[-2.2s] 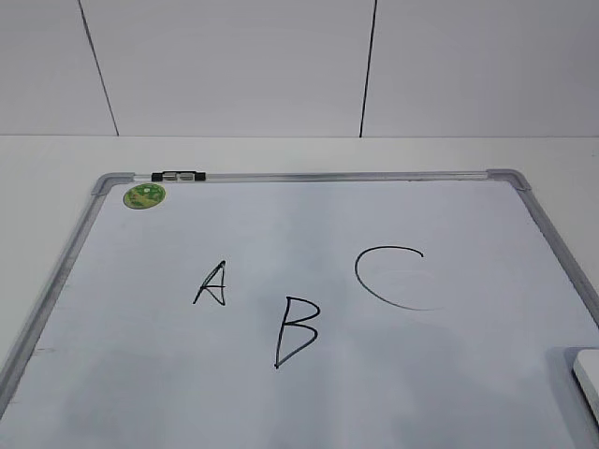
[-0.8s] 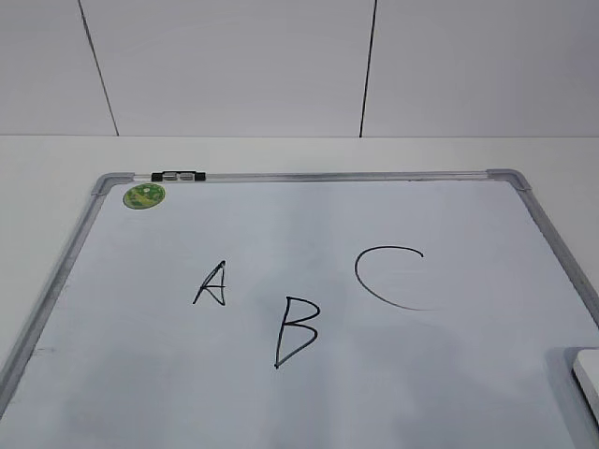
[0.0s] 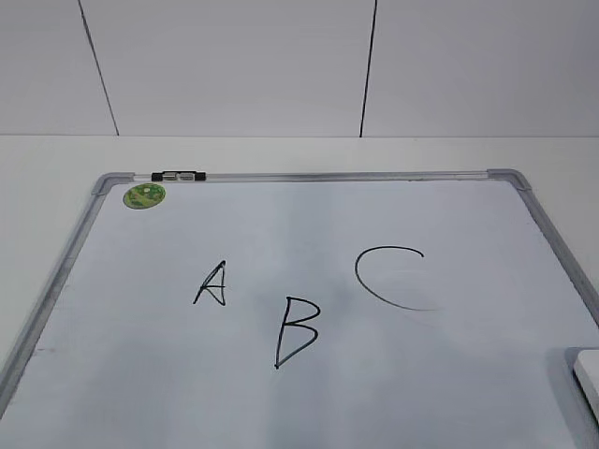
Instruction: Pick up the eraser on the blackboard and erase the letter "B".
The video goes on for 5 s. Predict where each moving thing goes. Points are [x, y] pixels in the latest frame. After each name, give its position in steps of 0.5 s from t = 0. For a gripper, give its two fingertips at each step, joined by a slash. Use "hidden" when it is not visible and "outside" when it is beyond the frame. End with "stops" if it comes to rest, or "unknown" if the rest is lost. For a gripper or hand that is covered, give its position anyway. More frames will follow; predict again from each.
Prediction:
robot's left gripper: outside outside outside outside/[11, 277] outside/[27, 279] [15, 256]/[59, 251] [28, 272]/[71, 267] [35, 281]/[76, 277] [43, 281]/[69, 279] [55, 279]/[62, 278] [58, 279]/[61, 279]

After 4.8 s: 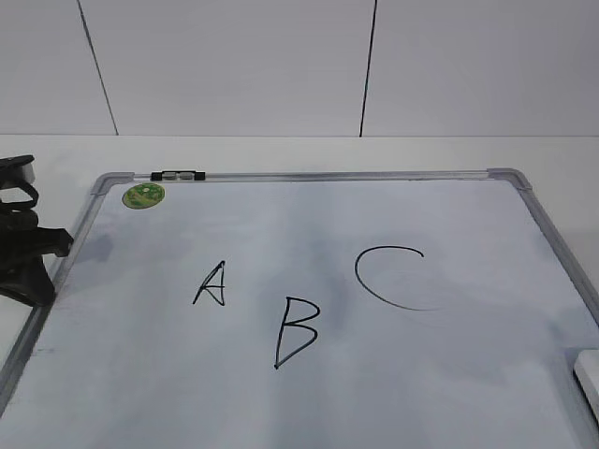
white eraser with black felt: [597, 402] [597, 402] [597, 402] [597, 402] [597, 402] [597, 402] [597, 402] [597, 402] [597, 398] [597, 390] [597, 382]
robot's right gripper: outside outside outside outside outside [597, 422]/outside [596, 416]/outside [595, 428]/outside outside outside [594, 385]/outside

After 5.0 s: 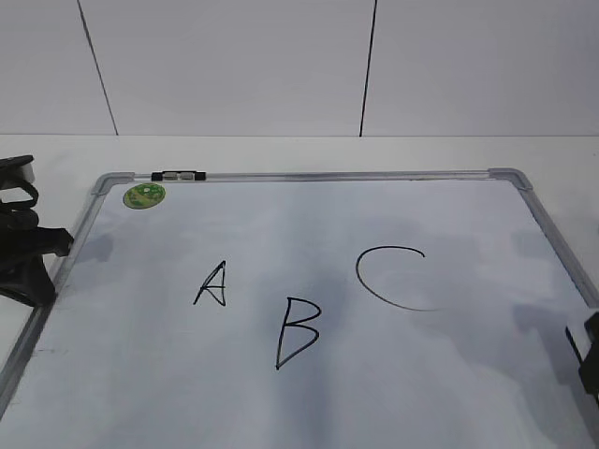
white eraser with black felt: [597, 382] [566, 360] [459, 315] [364, 322] [338, 305] [337, 303] [336, 301] [333, 301] [327, 316] [316, 350] [301, 370]
robot's right gripper: [594, 385]/outside [551, 347]/outside [422, 315]/[469, 300] [331, 321]/[373, 298] [304, 315]/[337, 281] [314, 311]/[342, 276] [314, 310]/[342, 275] [306, 320]/[336, 286] [296, 329]/[327, 296] [301, 360]/[332, 324] [272, 407]/[300, 358]

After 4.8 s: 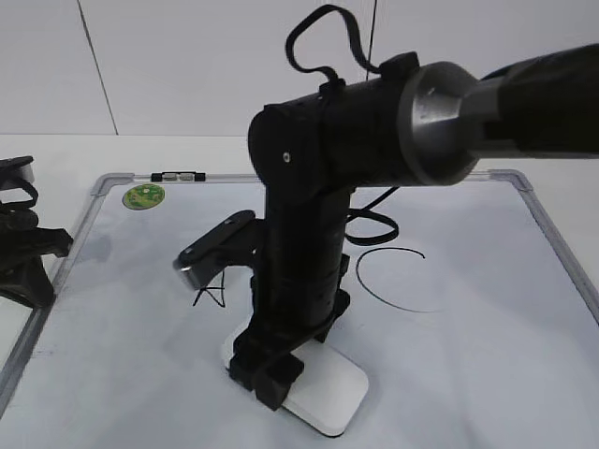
white eraser with black felt: [295, 376] [310, 360] [326, 344] [327, 350] [303, 378] [280, 402] [289, 392] [315, 367] [341, 341] [335, 345] [316, 359]
robot's right gripper: [274, 398]/[304, 353] [300, 377]/[325, 329] [322, 343]/[347, 297] [305, 377]/[334, 331] [283, 412]/[311, 361] [257, 443]/[289, 390] [273, 426]/[302, 373] [313, 372]/[341, 329] [338, 345]/[367, 308] [328, 354]/[357, 317] [295, 391]/[324, 345]

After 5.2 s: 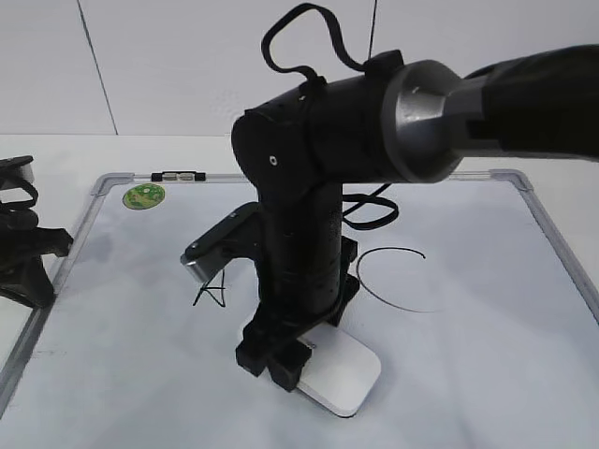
white eraser with black felt: [312, 360] [363, 244] [449, 213] [555, 256] [577, 239] [570, 260] [565, 270] [563, 274] [560, 284] stops
robot's right gripper: [287, 377]/[317, 332] [329, 250]/[365, 221] [419, 216]/[465, 202] [523, 256]/[575, 250] [542, 242]/[593, 238] [530, 267]/[578, 262] [530, 273]/[578, 268] [528, 273]/[578, 268] [529, 287]/[580, 282] [523, 288]/[582, 282] [520, 284]/[580, 278]

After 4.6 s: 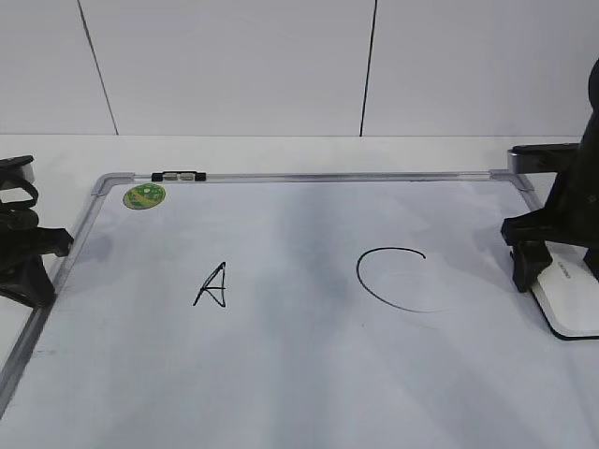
robot's left gripper: [60, 280]/[61, 280] [60, 280]/[61, 280] [60, 280]/[61, 280] [41, 282]/[66, 281] [23, 272]/[81, 270] [12, 157]/[71, 155] outside/[3, 87] outside outside outside outside
robot's right gripper: [521, 287]/[581, 282] [521, 275]/[580, 269] [534, 254]/[595, 246] [548, 204]/outside [545, 200]/outside [554, 131]/outside [583, 35]/outside outside outside outside outside

